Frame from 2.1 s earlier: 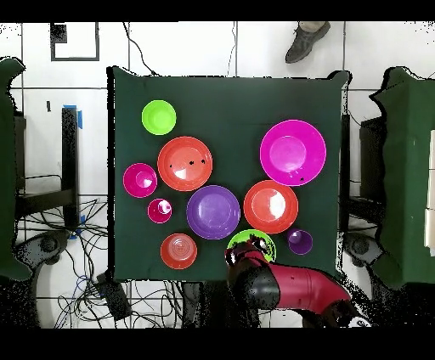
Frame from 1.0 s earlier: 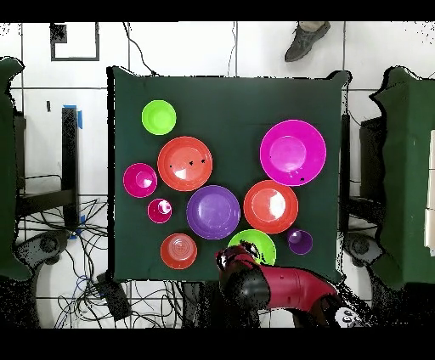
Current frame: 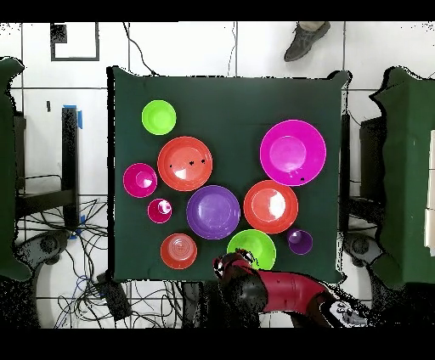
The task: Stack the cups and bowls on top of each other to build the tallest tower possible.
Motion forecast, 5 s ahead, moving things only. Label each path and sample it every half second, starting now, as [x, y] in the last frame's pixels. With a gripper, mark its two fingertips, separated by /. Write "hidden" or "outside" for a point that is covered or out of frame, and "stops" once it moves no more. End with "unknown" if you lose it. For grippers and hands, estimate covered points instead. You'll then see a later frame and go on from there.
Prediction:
gripper: [224, 255]/[236, 251] [226, 255]/[238, 251] [231, 254]/[233, 253] [233, 253]/[233, 253] [232, 254]/[232, 254] [226, 256]/[238, 252] [224, 258]/[236, 253] [223, 260]/[234, 255] [222, 264]/[233, 260] [221, 271]/[232, 266] [227, 269]/[229, 268]

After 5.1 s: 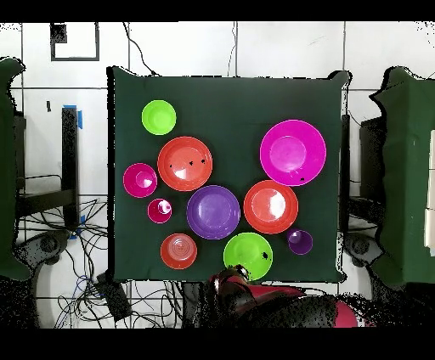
large green bowl: [248, 257] [248, 257] [252, 255] [257, 253] [259, 247] [260, 241] [262, 235] [265, 227] [267, 220] [260, 214] [249, 208]
gripper: [228, 268]/[228, 268] [228, 268]/[228, 268] [231, 266]/[231, 266] [239, 267]/[239, 267] [241, 261]/[241, 261] [241, 255]/[241, 255] [241, 250]/[241, 250] [245, 241]/[245, 241] [246, 234]/[246, 234] [240, 229]/[240, 229] [227, 225]/[227, 225]

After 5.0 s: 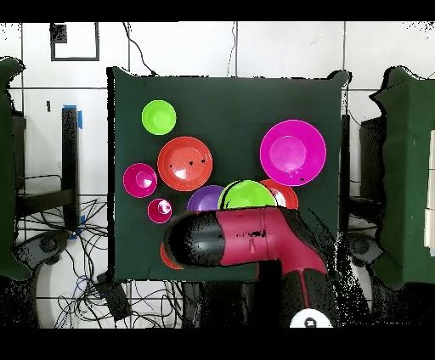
large green bowl: [249, 209] [243, 208] [239, 206] [236, 204] [234, 203] [231, 200] [235, 202] [247, 204] [251, 203] [251, 201] [249, 200]
gripper: [228, 225]/[228, 225] [221, 225]/[221, 225] [218, 224]/[218, 224] [215, 220]/[215, 220] [214, 220]/[214, 220] [212, 217]/[212, 217] [215, 218]/[215, 218] [229, 219]/[229, 219] [234, 218]/[234, 218] stops

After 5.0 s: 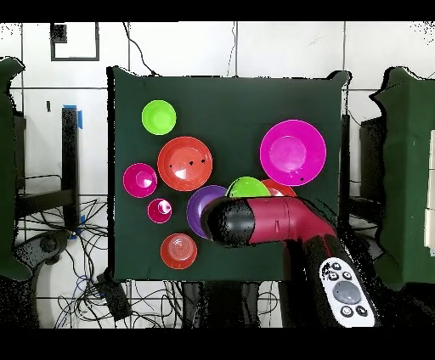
large green bowl: [249, 201] [244, 192] [241, 178] [243, 164] [241, 152] [239, 149] [237, 149] [237, 150] [236, 154] stops
gripper: [231, 216]/[231, 216] [225, 207]/[225, 207] [223, 193]/[223, 193] [225, 178]/[225, 178] [223, 168]/[223, 168] [220, 166]/[220, 166] [220, 165]/[220, 165] [219, 167]/[220, 166] [217, 171]/[228, 163] [225, 173]/[237, 165] [238, 170]/[252, 164]

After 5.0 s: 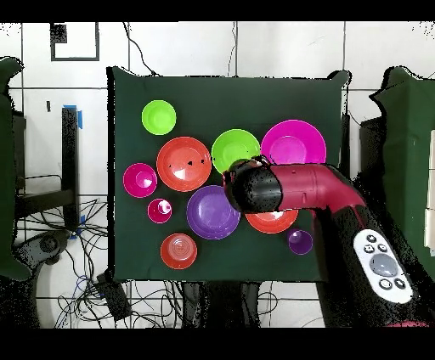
gripper: [238, 170]/[252, 164] [262, 164]/[276, 158] [269, 156]/[283, 150] [272, 159]/[285, 153] [279, 169]/[291, 163] [279, 180]/[290, 173] [277, 185]/[287, 178] [276, 186]/[287, 179] [276, 186]/[287, 178] [276, 182]/[287, 174] [274, 185]/[285, 177]

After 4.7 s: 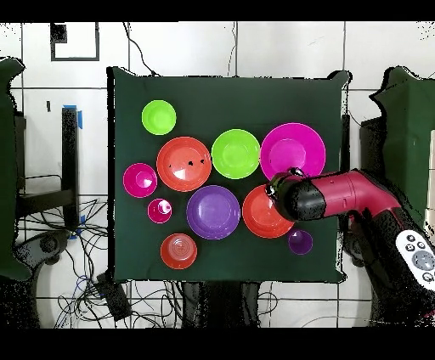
gripper: [275, 182]/[286, 174] [273, 186]/[284, 177] [269, 188]/[280, 180] [265, 191]/[275, 183] [264, 192]/[275, 184] [270, 188]/[281, 179] [276, 184]/[288, 175] [276, 187]/[288, 178] [275, 191]/[285, 183] [274, 194]/[284, 185] [272, 197]/[282, 188]

